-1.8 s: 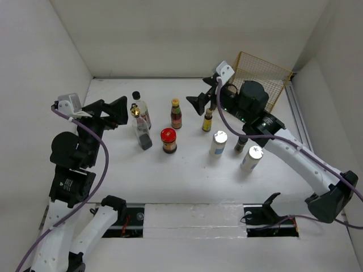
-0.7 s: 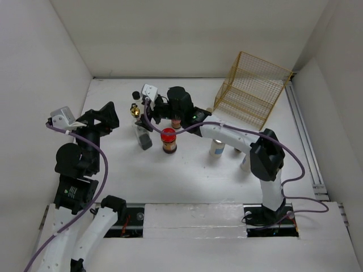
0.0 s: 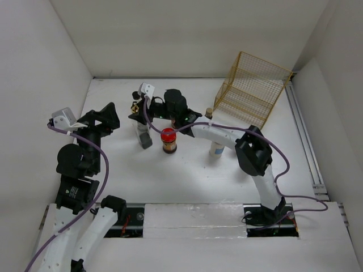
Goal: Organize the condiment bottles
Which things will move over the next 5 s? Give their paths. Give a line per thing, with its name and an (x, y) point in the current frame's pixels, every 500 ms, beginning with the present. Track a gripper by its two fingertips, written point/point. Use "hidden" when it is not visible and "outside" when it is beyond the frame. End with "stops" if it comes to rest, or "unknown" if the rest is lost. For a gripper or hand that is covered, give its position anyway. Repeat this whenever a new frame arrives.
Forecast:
glass bottle with gold spout: (141, 128) (179, 83) (219, 48) (253, 39) (256, 50) (247, 65) (246, 69) stops
robot's left gripper: (93, 110)/(112, 102) (93, 109)/(111, 102) (93, 109)/(111, 102) (98, 109)/(115, 102) (101, 108)/(118, 102) stops
robot's right gripper: (128, 117)/(130, 110) (142, 83)/(145, 76) (219, 5)/(227, 2) (258, 7)/(266, 7) (260, 18)/(268, 19) (247, 44)/(254, 45) (246, 38)/(261, 39) (211, 33)/(211, 33) (142, 101)/(147, 85) (130, 107)/(135, 92) (125, 102)/(128, 96)

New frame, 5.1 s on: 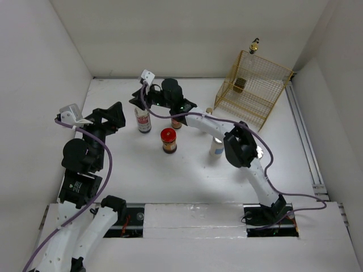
clear bottle with black cap and red label: (142, 114) (202, 50) (245, 54) (268, 54) (276, 56) (282, 62) (279, 78) (275, 86) stops
robot's left gripper: (101, 109)/(119, 102) (99, 109)/(117, 102) (100, 109)/(118, 102) (102, 108)/(120, 101) (103, 108)/(121, 101) (104, 108)/(122, 101) (104, 108)/(122, 101) (105, 108)/(123, 102) (105, 108)/(123, 102) (105, 108)/(123, 102) (115, 104)/(117, 104)
robot's right gripper: (129, 100)/(132, 95) (198, 21)/(203, 16) (260, 17)/(266, 15) (276, 19)/(283, 18) (283, 21)/(291, 21) (293, 24)/(301, 25) (290, 48)/(297, 49) (284, 61)/(291, 62) (282, 59)/(293, 61) (279, 41)/(299, 43) (204, 88)/(205, 88)

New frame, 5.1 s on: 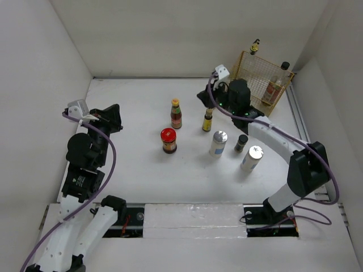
jar with red lid: (168, 141) (168, 141) (168, 141) (168, 139) (177, 121) (230, 69) (240, 71) (241, 76) (239, 83) (237, 88) (237, 89)
robot's left gripper: (116, 104)/(117, 104) (116, 104)/(118, 103) (113, 105)/(123, 101) (112, 106)/(126, 101) (115, 105)/(125, 102) (139, 103)/(149, 106) (147, 104)/(159, 110) (137, 105)/(152, 106) stops
robot's right gripper: (198, 94)/(200, 93) (173, 131)/(183, 117) (167, 144)/(176, 130) (163, 144)/(169, 133) (166, 130)/(174, 118) (229, 67)/(244, 62) (233, 68)/(248, 64) (234, 70)/(249, 67) (232, 77)/(245, 77) (231, 81)/(244, 81) (235, 64)/(251, 64)

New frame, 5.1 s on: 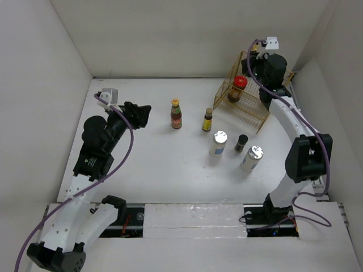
red sauce bottle with yellow cap: (176, 114) (176, 114) (176, 114) (176, 114) (199, 99) (252, 78) (259, 82) (253, 90) (248, 94) stops
robot's left gripper: (137, 105)/(149, 106) (136, 104)/(141, 104) (135, 105)/(141, 104) (134, 105)/(141, 104) (133, 104)/(140, 104) (133, 104)/(140, 104) (134, 105)/(141, 104) (134, 105)/(141, 104) (136, 105)/(142, 105) stops
robot's right gripper: (241, 61)/(247, 61) (185, 92)/(197, 79) (171, 113)/(179, 99) (168, 107)/(171, 102) (194, 74)/(199, 70) (251, 58)/(258, 56) (258, 59)/(266, 58) (256, 64)/(264, 63) (248, 79)/(255, 79) (245, 70)/(263, 69) (208, 127)/(225, 118)

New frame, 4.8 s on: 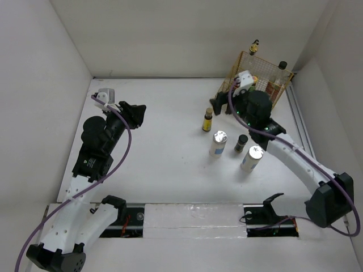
white shaker with silver lid and blue label: (218, 144) (218, 144) (218, 144) (236, 114) (262, 94) (267, 88) (262, 95) (260, 99) stops
robot's left gripper: (136, 105)/(144, 105) (137, 105)/(145, 105) (139, 106)/(147, 106) (144, 107)/(151, 107) (145, 108)/(151, 109) (143, 108)/(150, 109) (143, 108)/(150, 109) (143, 108)/(150, 110) (142, 108)/(154, 111) (140, 109)/(152, 113) (139, 109)/(151, 113)
robot's right gripper: (212, 98)/(230, 91) (212, 138)/(229, 129) (213, 139)/(223, 133) (230, 109)/(243, 105) (267, 78)/(282, 79) (265, 77)/(279, 78) (258, 88)/(271, 89) (258, 82)/(276, 84) (248, 127)/(269, 129) (244, 146)/(264, 149) (246, 150)/(262, 153)

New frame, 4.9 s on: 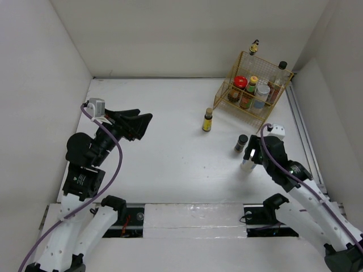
white shaker with silver lid and blue label: (251, 159) (244, 127) (236, 98) (230, 87) (228, 92) (227, 95) stops
small bottle with yellow label: (208, 120) (208, 120) (208, 120) (208, 120) (208, 120) (208, 120) (208, 120) (208, 120) (212, 115) (239, 102) (243, 102)
robot's right gripper: (246, 149)/(263, 153) (250, 141)/(264, 142) (224, 82)/(238, 81) (226, 75)/(239, 74) (222, 87)/(234, 86) (220, 82)/(237, 81) (208, 106)/(223, 102) (203, 117)/(213, 114) (209, 114)/(215, 112) (244, 90)/(250, 89) (242, 95)/(248, 95)

